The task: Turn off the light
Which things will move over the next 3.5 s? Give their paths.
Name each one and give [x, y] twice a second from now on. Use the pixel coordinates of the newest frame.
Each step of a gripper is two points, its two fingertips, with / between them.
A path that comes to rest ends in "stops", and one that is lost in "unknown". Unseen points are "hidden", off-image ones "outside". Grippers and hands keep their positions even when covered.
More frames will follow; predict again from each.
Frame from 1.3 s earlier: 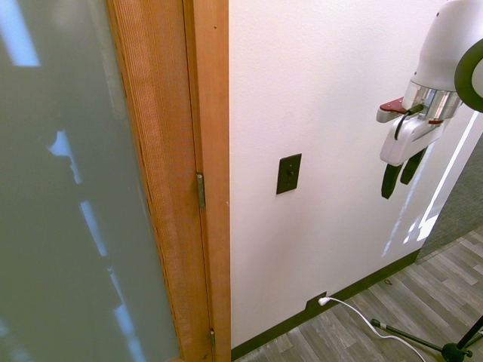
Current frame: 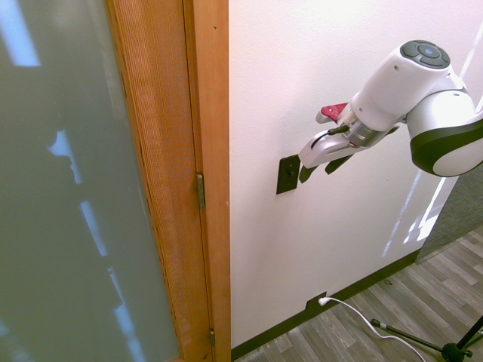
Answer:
robot gripper: [302, 183]/[328, 173] [302, 182]/[320, 177] [302, 182]/[312, 180] [295, 176]/[301, 175] [290, 173]/[294, 172] [296, 170]/[299, 169] [305, 166]/[308, 165] [313, 162]/[316, 161]

